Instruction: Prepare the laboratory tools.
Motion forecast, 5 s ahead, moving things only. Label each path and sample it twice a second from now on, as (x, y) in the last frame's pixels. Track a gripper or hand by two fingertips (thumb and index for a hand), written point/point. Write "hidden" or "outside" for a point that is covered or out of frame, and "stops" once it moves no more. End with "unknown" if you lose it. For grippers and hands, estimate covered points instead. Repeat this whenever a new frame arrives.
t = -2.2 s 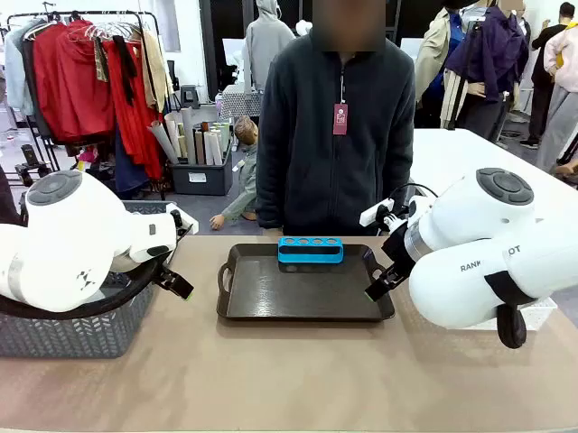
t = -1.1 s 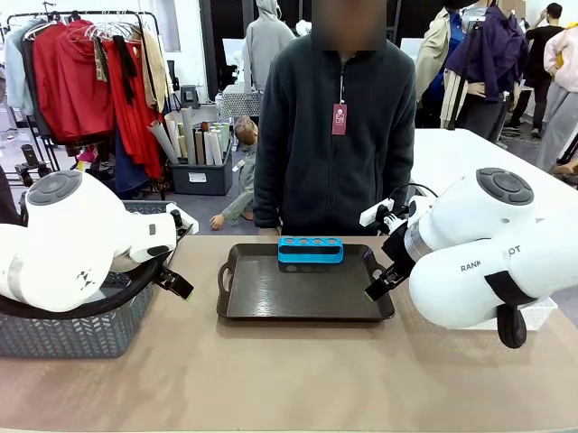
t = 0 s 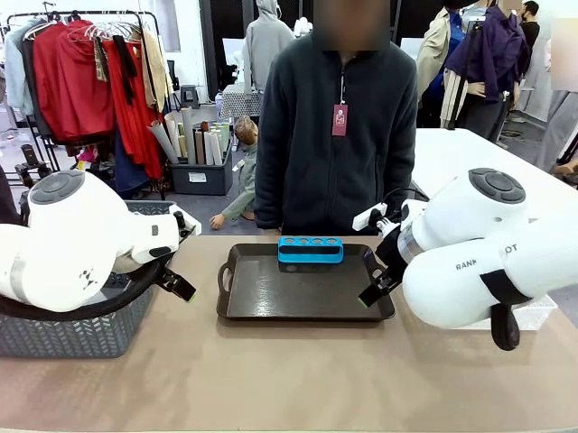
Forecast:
hand on the right: outside outside outside outside outside outside outside outside (382, 240)/(388, 246) (388, 219)/(396, 224) (434, 223)/(449, 230)
robot's left gripper: (190, 301)/(162, 282) (201, 296)/(177, 276) (187, 260)/(169, 244) (182, 214)/(164, 198) (188, 183)/(169, 165) (185, 151)/(168, 133) (185, 139)/(168, 122) (187, 140)/(169, 123) (187, 140)/(169, 123) (187, 140)/(169, 123) (179, 149)/(160, 136)
robot's right gripper: (381, 276)/(353, 296) (363, 269)/(336, 288) (367, 241)/(343, 257) (384, 197)/(363, 209) (402, 154)/(380, 165) (415, 132)/(393, 141) (428, 130)/(406, 138) stops

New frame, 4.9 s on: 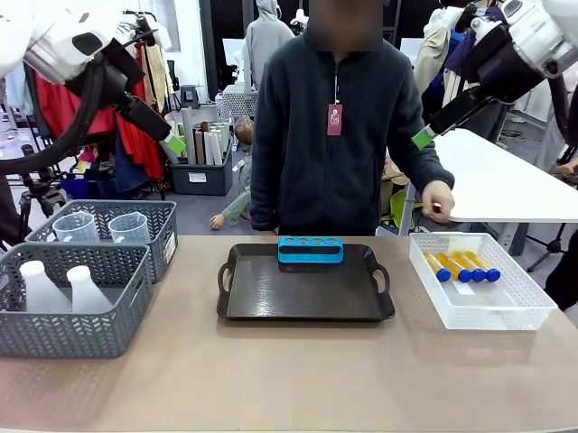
yellow test tube with blue cap: (469, 266) (469, 266) (472, 253) (436, 196) (379, 137) (328, 92) (315, 64) (305, 20) (314, 2) (316, 0) (316, 12)
hand on the right: (426, 213)/(441, 220) (466, 262)/(483, 270) (468, 257)/(487, 263) (438, 197)/(447, 192) (385, 132)/(383, 124) (329, 82)/(322, 79) (317, 51)/(306, 46) (312, 5)/(298, 1) outside outside outside
hand on the left: (273, 247)/(266, 259) (274, 245)/(266, 257) (277, 247)/(270, 259) (276, 247)/(269, 259) (268, 247)/(261, 259) (256, 246)/(249, 258) stops
robot's left gripper: (181, 150)/(162, 136) (178, 142)/(158, 128) (173, 138)/(153, 125) (171, 139)/(151, 125) (145, 153)/(120, 138) (100, 203)/(68, 189) (76, 239)/(40, 228) (79, 240)/(44, 228) (78, 253)/(45, 244) (52, 255)/(11, 253) (43, 270)/(2, 267)

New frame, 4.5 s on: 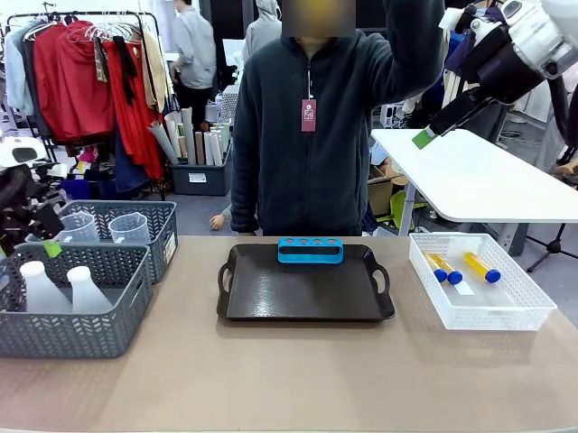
yellow test tube with blue cap: (316, 0) (316, 12) (317, 36) (324, 107) (330, 178) (335, 236) stops
orange test tube with blue cap: (446, 269) (446, 269) (446, 269) (446, 269) (446, 269) (446, 269) (446, 269) (446, 269) (447, 269) (448, 263) (447, 236)
translucent white conical flask: (44, 293) (44, 293) (44, 293) (44, 291) (43, 290) (40, 280) (31, 232) (54, 181) (66, 164) (74, 161) (140, 151)
hand on the right: outside outside (324, 19)/(311, 16) (327, 91)/(322, 90) (329, 163)/(333, 164) (332, 218)/(344, 223) (339, 209)/(359, 222) (375, 209)/(388, 217) (415, 237)/(430, 242) (445, 265)/(465, 268) (442, 235)/(461, 234)
robot's left gripper: (52, 255)/(11, 253) (43, 270)/(2, 267) (48, 273)/(9, 269) (46, 275)/(17, 272) (42, 277)/(25, 275) (40, 265)/(23, 264) (29, 209)/(10, 207) (49, 148)/(31, 144) (60, 141)/(42, 137) (65, 135)/(47, 130) (144, 121)/(130, 114)

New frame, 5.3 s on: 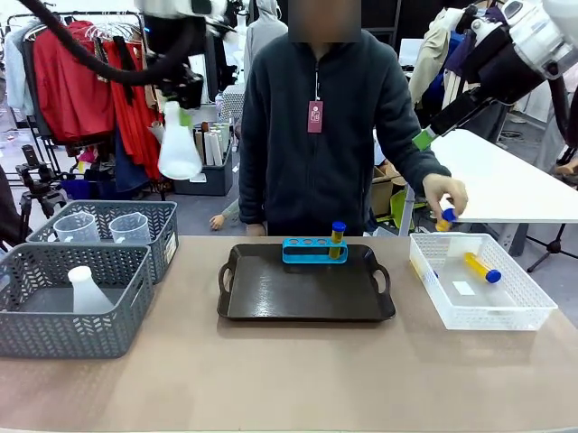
orange test tube with blue cap: (446, 219) (378, 132) (340, 66) (329, 27) (324, 8) (320, 0) (319, 0) (319, 1) (317, 12) (315, 32) hidden
translucent white conical flask: (179, 144) (223, 164) (240, 170) (244, 173) (277, 185) (304, 202) (322, 224) (327, 242) (328, 260) (326, 265) (325, 269)
hand on the right: (440, 216)/(458, 213) (384, 125)/(384, 112) (347, 43)/(336, 52) (337, 11)/(324, 14) outside outside outside outside (328, 1)/(316, 2) (324, 17)/(317, 23) (327, 80)/(320, 81)
robot's left gripper: (185, 124)/(174, 116) (236, 151)/(228, 142) (252, 158)/(244, 149) (253, 161)/(246, 152) (292, 174)/(285, 165) (314, 193)/(308, 184) (333, 215)/(328, 206) (336, 234)/(333, 224) (339, 253)/(337, 243) (336, 257)/(335, 248) (336, 262)/(334, 251)

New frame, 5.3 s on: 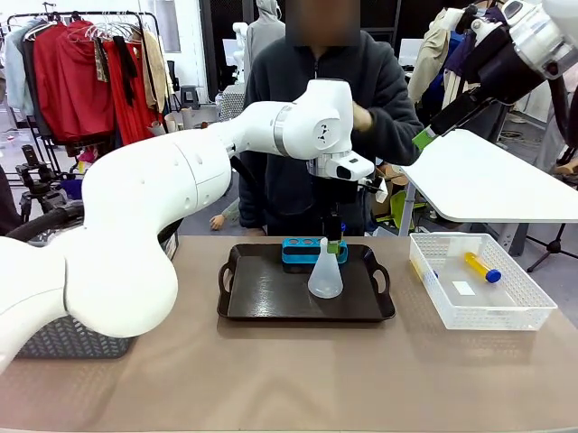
orange test tube with blue cap: hidden (322, 208) (322, 235) (322, 237) stops
yellow test tube with blue cap: (424, 270) (424, 270) (424, 270) (424, 270) (424, 270) (424, 270) (433, 266) (434, 235) (397, 163) (346, 99) (329, 65)
hand on the right: (329, 118)/(322, 115) (327, 189)/(328, 196) (320, 217)/(326, 226) (346, 210)/(355, 217) (373, 203)/(384, 208) (418, 230)/(430, 235) (435, 255)/(451, 262) (428, 232)/(447, 237) (391, 158)/(405, 154) (343, 94)/(347, 81) (328, 56)/(325, 42)
robot's left gripper: (337, 258)/(334, 243) (337, 240)/(331, 221) (327, 221)/(316, 204) (306, 192)/(289, 176) (268, 154)/(245, 137) (194, 159)/(159, 142) (128, 208)/(90, 188) (130, 209)/(92, 189) (122, 208)/(83, 190) (112, 199)/(72, 189) (115, 208)/(76, 202)

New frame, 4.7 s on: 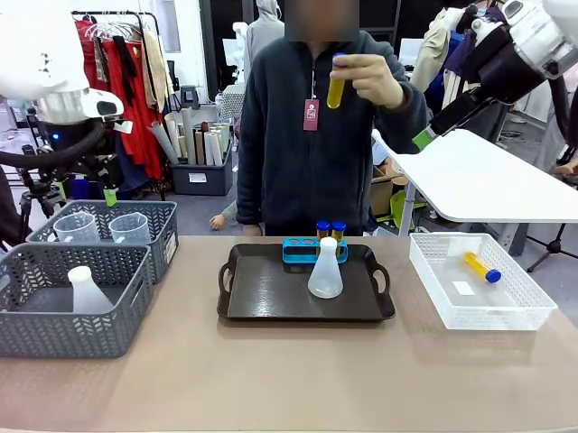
yellow test tube with blue cap: (337, 81) (324, 54) (318, 11) hidden hidden hidden hidden (314, 65) (308, 189) (308, 226) (308, 240)
hand on the right: (331, 75)/(334, 60) (325, 44)/(320, 29) (325, 3)/(313, 0) outside outside outside outside (315, 49)/(312, 36) (309, 182)/(310, 170) (308, 207)/(312, 215) (297, 219)/(314, 221)
hand on the left: (259, 241)/(252, 253) (261, 244)/(254, 255) (262, 244)/(255, 256) (263, 244)/(255, 256) (262, 244)/(255, 255) (262, 244)/(255, 255) (263, 244)/(256, 255) (263, 244)/(256, 255) (259, 244)/(252, 255) (253, 243)/(246, 254) (245, 241)/(238, 253)
robot's left gripper: (110, 204)/(71, 196) (121, 208)/(82, 205) (124, 208)/(85, 205) (127, 211)/(90, 207) (130, 222)/(95, 217) (133, 231)/(99, 227) (133, 240)/(101, 236) (134, 248)/(105, 245) (128, 250)/(114, 248) (123, 249)/(118, 249) (120, 244)/(115, 244)

